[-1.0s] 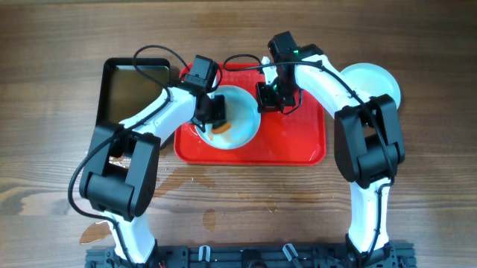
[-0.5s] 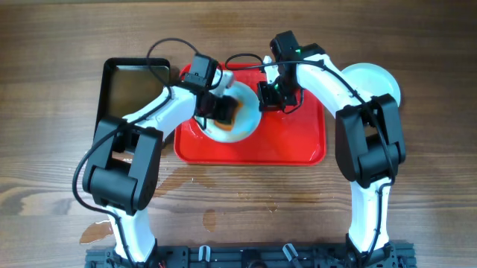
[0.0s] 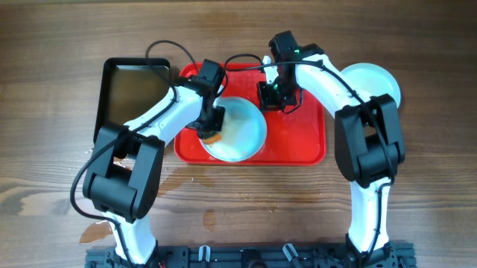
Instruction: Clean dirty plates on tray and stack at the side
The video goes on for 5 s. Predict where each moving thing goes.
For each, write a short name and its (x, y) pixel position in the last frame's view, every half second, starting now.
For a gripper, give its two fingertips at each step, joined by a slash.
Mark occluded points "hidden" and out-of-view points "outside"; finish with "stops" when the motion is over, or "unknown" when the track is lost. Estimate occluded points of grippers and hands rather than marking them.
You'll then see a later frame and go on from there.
light blue plate: (233, 129) (236, 126) (232, 114) (224, 111) (236, 98) (285, 82) (312, 65) (358, 56) (369, 78) (367, 94) (367, 94)
orange and green sponge: (212, 132) (241, 128) (235, 116) (214, 116) (199, 98) (196, 96) (197, 99) (197, 99) (197, 99) (197, 99) (190, 95)
robot's left gripper: (209, 127)/(209, 127) (244, 124)/(244, 124) (237, 110)/(237, 110) (220, 110)/(220, 110) (192, 79)/(192, 79) (190, 77)/(193, 76) (190, 77)/(193, 77) (191, 77)/(193, 77) (192, 74)/(195, 74) (196, 80)/(201, 79) (199, 93)/(204, 92)
robot's right gripper: (262, 109)/(262, 109) (263, 106)/(278, 107) (250, 107)/(263, 109) (253, 109)/(253, 109) (265, 105)/(266, 105) (332, 81)/(332, 81) (339, 79)/(339, 79) (384, 65)/(385, 65) (391, 95)/(396, 98) (320, 52)/(350, 59) (310, 54)/(340, 61)

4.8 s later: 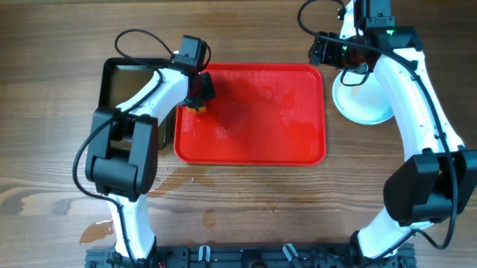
orange and green sponge: (197, 99) (181, 88) (162, 98) (147, 108) (145, 105) stops
robot's left gripper: (193, 96)/(210, 92) (194, 90)/(194, 90) (141, 103)/(150, 100) (127, 91)/(158, 80) (117, 66)/(157, 51) (117, 66)/(157, 52) (117, 66)/(158, 52) (117, 66)/(158, 52) (117, 66)/(158, 52) (121, 124)/(156, 113) (125, 147)/(162, 143)
robot's right gripper: (310, 53)/(340, 60) (310, 55)/(340, 61) (310, 59)/(340, 66) (311, 62)/(341, 68) (342, 44)/(387, 47) (349, 87)/(402, 73) (323, 140)/(364, 127) (321, 143)/(360, 132) stops

